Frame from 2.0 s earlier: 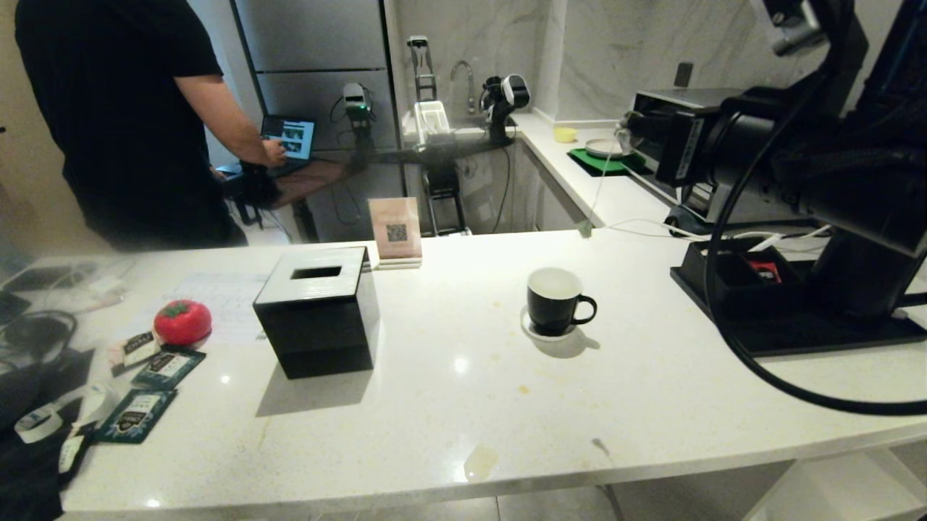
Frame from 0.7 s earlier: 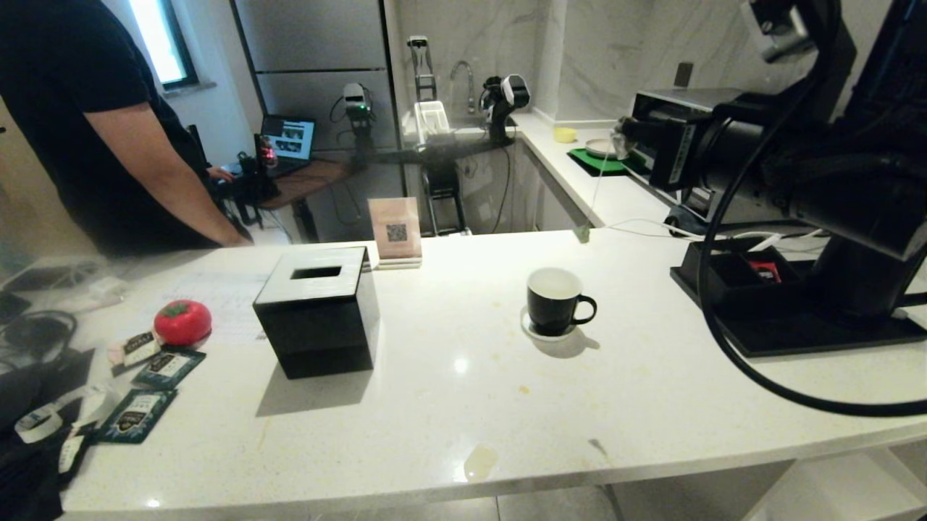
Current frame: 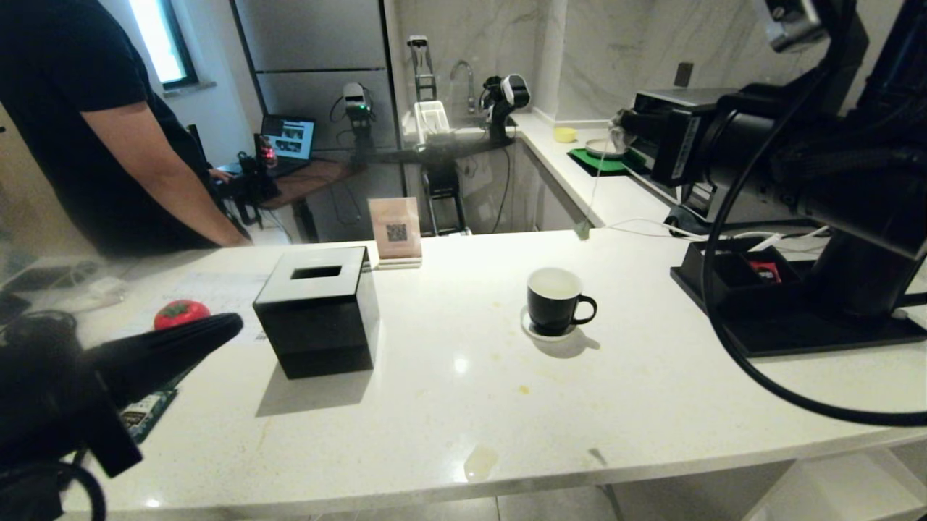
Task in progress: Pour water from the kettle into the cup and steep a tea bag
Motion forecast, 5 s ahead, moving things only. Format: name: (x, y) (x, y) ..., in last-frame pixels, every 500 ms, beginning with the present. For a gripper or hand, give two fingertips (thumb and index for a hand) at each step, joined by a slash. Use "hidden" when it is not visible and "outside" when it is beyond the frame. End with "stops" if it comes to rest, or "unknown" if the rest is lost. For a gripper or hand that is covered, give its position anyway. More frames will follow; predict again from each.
tea bag with string and tag: (618, 135) (613, 124) (608, 114) (599, 120) (589, 137) (578, 154) (571, 165) (565, 174) (561, 181) stops
hand on the right: (249, 240)/(248, 250) (247, 240)/(245, 250) (244, 240)/(243, 250) (244, 239)/(243, 249) (246, 237)/(244, 248) (247, 235)/(246, 247) (247, 235)/(245, 246) (246, 236)/(244, 247) (255, 203)/(258, 213) (272, 146)/(282, 152) (276, 136)/(285, 141)
robot's left gripper: (246, 322)/(248, 323) (373, 303)/(375, 304) (429, 297)/(431, 298) (487, 281)/(498, 287) (496, 272)/(543, 298) (499, 280)/(559, 315) (504, 279)/(570, 325) (505, 279)/(573, 330) (507, 276)/(576, 327) (512, 279)/(583, 332) (517, 279)/(585, 331)
robot's right gripper: (629, 118)/(630, 118) (625, 106)/(627, 105) (616, 96)/(618, 96) (620, 100)/(622, 100) (612, 119)/(614, 119) (589, 134)/(591, 133) (577, 150)/(579, 149) (573, 156)/(575, 155) stops

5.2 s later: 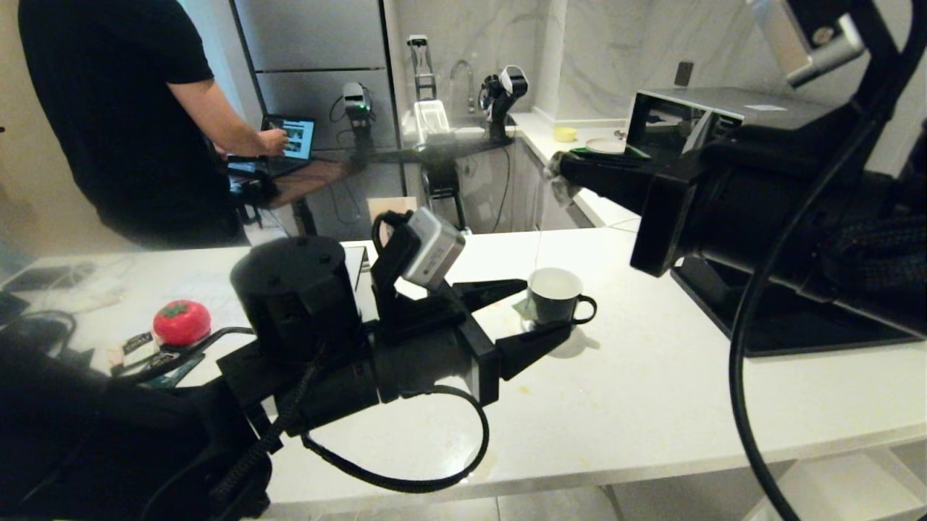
tea bag with string and tag: (561, 181) (560, 182) (559, 183) (559, 189) (574, 215) (591, 245) (600, 283) (603, 311) (597, 326) (591, 341) (572, 377)
hand on the right: (278, 132)/(287, 137) (288, 125)/(301, 133) (298, 119)/(314, 129) (305, 111)/(325, 123) (311, 109)/(331, 120) (315, 109)/(335, 119) (318, 109)/(337, 118) stops
robot's left gripper: (525, 286)/(573, 322) (546, 303)/(548, 304) (546, 302)/(548, 303) (548, 296)/(550, 298) (542, 305)/(544, 306) (539, 307)/(541, 308) (539, 306)/(541, 307) (540, 303)/(542, 305) (543, 293)/(545, 294) (543, 294)/(545, 296) (540, 302)/(542, 303)
robot's right gripper: (568, 161)/(570, 160) (568, 162)/(569, 161) (567, 166)/(568, 165) (568, 170)/(570, 169) (584, 193)/(586, 192) (605, 234)/(607, 234) (611, 274)/(612, 273) (612, 300)/(613, 299) (604, 309)/(606, 308) (594, 324)/(619, 309) (588, 335)/(641, 304)

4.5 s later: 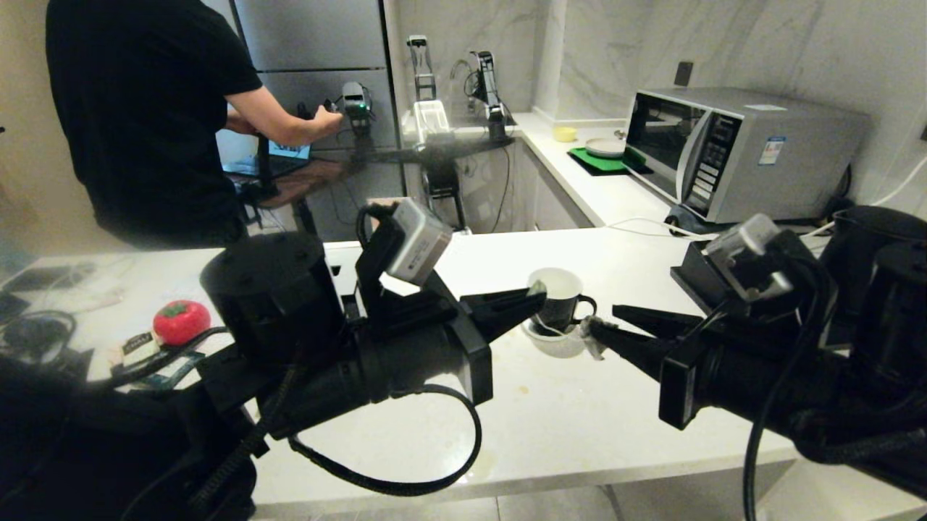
tea bag with string and tag: (592, 339) (574, 375) (555, 411) (514, 404) (560, 422) (492, 418) (469, 414) (471, 420) (470, 428) (477, 441) (483, 454)
hand on the right: (323, 107)/(342, 114) (319, 106)/(339, 113) (316, 104)/(336, 111) (316, 105)/(324, 118) (312, 109)/(323, 121) (303, 109)/(323, 119) (314, 109)/(324, 120) (318, 116)/(325, 126) (323, 123)/(329, 132) (327, 130)/(334, 137) (332, 136)/(339, 141)
robot's left gripper: (543, 294)/(545, 295) (540, 302)/(542, 303) (539, 301)/(540, 302) (535, 308)/(537, 310) (532, 313)/(533, 314) (522, 325)/(524, 327) (518, 328)/(519, 330) (515, 339)/(517, 340) (518, 345)/(520, 347) (519, 349)/(521, 351) (514, 359)/(515, 360)
robot's right gripper: (595, 323)/(617, 309) (587, 334)/(639, 303) (590, 336)/(654, 300) (602, 300)/(678, 270) (661, 242)/(719, 232) (786, 211)/(788, 211) (870, 266)/(872, 266) outside outside outside outside

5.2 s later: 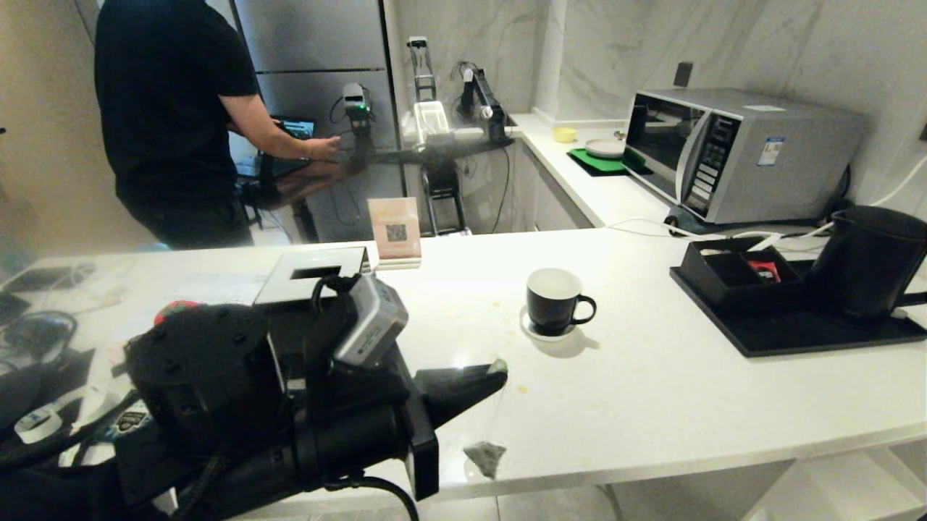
tea bag with string and tag: (485, 459) (511, 476) (474, 453) (532, 469) (497, 453) (466, 437) (486, 436) (495, 402) (550, 371) (567, 341) (554, 309)
hand on the right: (333, 139)/(340, 143) (335, 142)/(342, 146) (336, 143)/(344, 148) (336, 143)/(344, 148) (331, 136)/(341, 143) (322, 124)/(335, 133) (324, 122)/(330, 133) (328, 131)/(326, 143) (328, 130)/(332, 145) (322, 112)/(335, 124) (319, 97)/(333, 103)
robot's left gripper: (504, 371)/(506, 373) (498, 372)/(500, 374) (499, 372)/(501, 374) (506, 367)/(508, 368) (504, 365)/(506, 367) (506, 365)/(507, 367) (511, 350)/(512, 352) (508, 307)/(510, 308) (534, 262)/(535, 263) (562, 239)/(564, 240) (588, 200)/(590, 201)

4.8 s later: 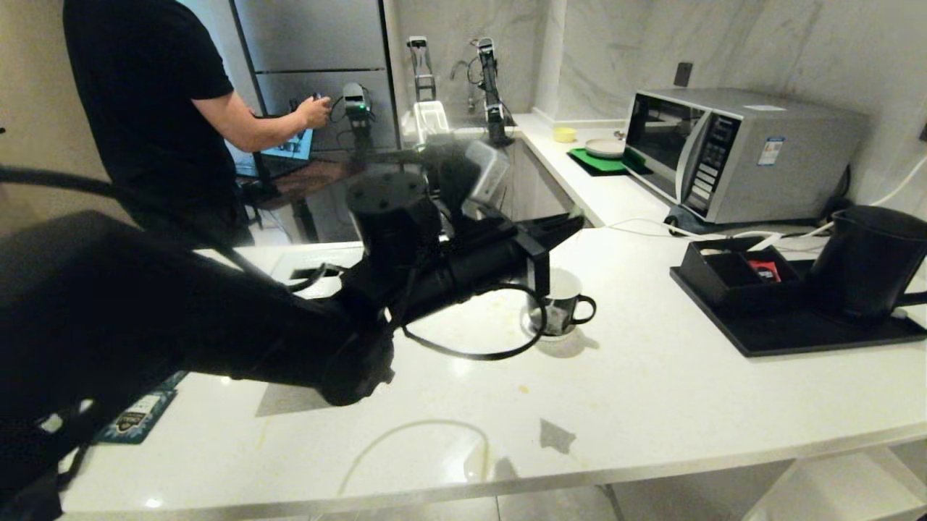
tea bag with string and tag: (555, 317) (552, 298) (566, 289) (576, 294) (555, 290) (553, 288) (555, 295) stops
hand on the right: (316, 97)/(332, 100) (325, 98)/(336, 107) (332, 103)/(340, 114) (337, 109)/(344, 120) (336, 106)/(342, 118) (324, 98)/(330, 110) (327, 106)/(332, 118) (336, 120)/(341, 131) (340, 127)/(346, 137) stops
robot's left gripper: (579, 216)/(581, 217) (591, 196)/(593, 196) (575, 186)/(577, 187) (570, 199)/(571, 200) (566, 208)/(567, 209) (559, 215)/(561, 216) (558, 228)/(560, 228) (557, 248)/(558, 248) (557, 251)/(558, 252) (559, 225)/(560, 226) (559, 200)/(561, 200)

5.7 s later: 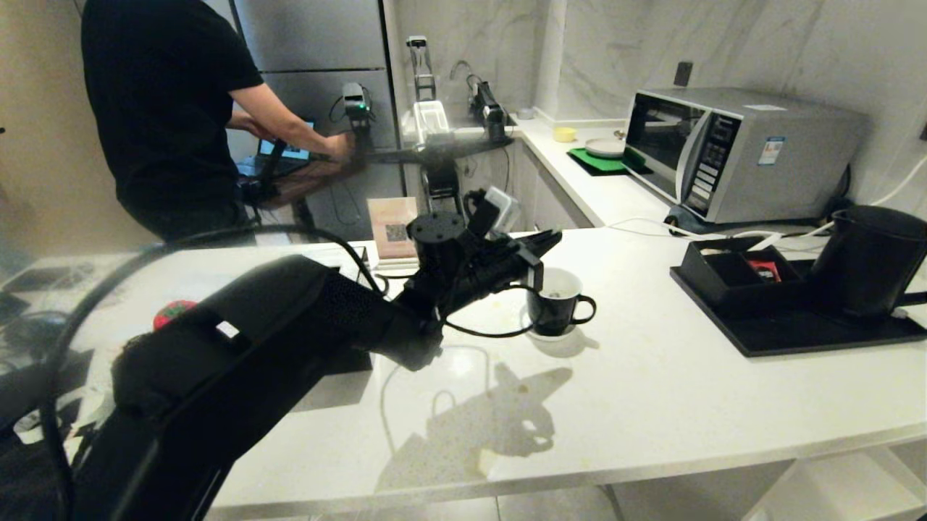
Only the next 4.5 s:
hand on the right: (346, 135)/(352, 145) (332, 123)/(337, 129) (318, 115)/(331, 125) (319, 118)/(323, 130) (321, 124)/(320, 136) (321, 125)/(321, 136) (322, 110)/(330, 120) (330, 116)/(333, 127) (338, 124)/(340, 136) (340, 129)/(343, 140)
hand on the left: (251, 120)/(264, 135) (241, 119)/(252, 129) outside outside outside outside outside outside (251, 110)/(258, 116) (257, 111)/(266, 119)
robot's left gripper: (558, 231)/(559, 232) (557, 254)/(558, 255) (556, 244)/(558, 245) (560, 205)/(562, 206) (560, 187)/(562, 188) (560, 192)/(561, 193) (558, 204)/(559, 204) (562, 216)/(564, 217) (559, 228)/(560, 228) (556, 219)/(557, 219)

